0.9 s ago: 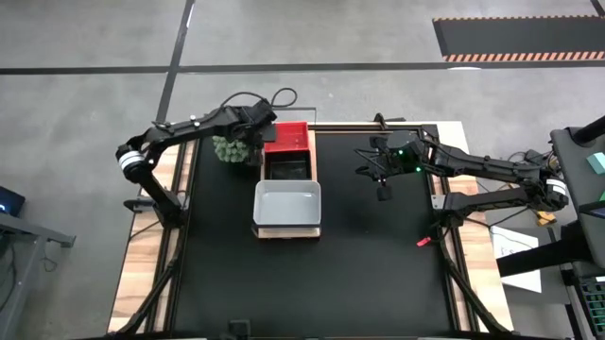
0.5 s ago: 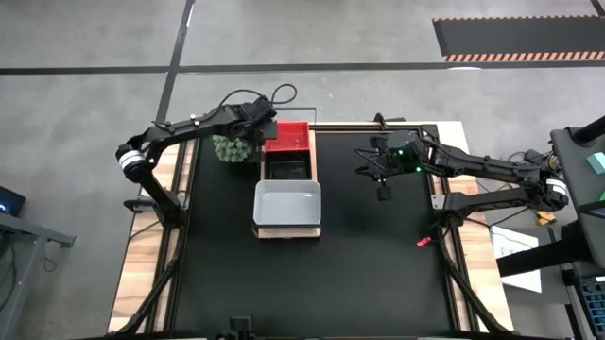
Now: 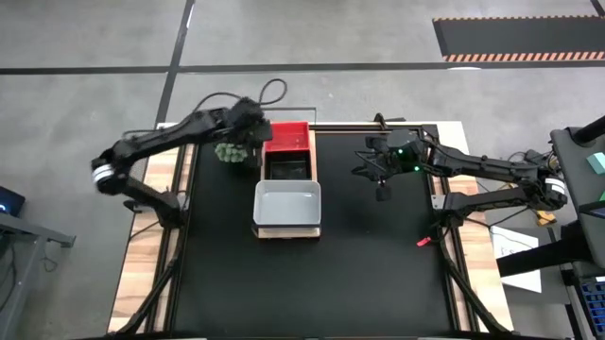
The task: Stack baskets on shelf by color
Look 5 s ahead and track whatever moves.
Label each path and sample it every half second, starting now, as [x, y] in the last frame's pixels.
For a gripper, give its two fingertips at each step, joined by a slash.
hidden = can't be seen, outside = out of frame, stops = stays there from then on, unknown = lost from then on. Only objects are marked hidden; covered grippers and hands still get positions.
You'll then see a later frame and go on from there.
robot's left gripper: [266, 137]/[266, 137] [260, 179]/[260, 179] [238, 181]/[238, 181] [240, 185]/[240, 185] [245, 193]/[245, 193] [247, 196]/[247, 196] stops
robot's right gripper: [351, 172]/[351, 172] [352, 174]/[352, 174] [372, 175]/[372, 175] [392, 174]/[392, 174] [385, 171]/[385, 170] stops

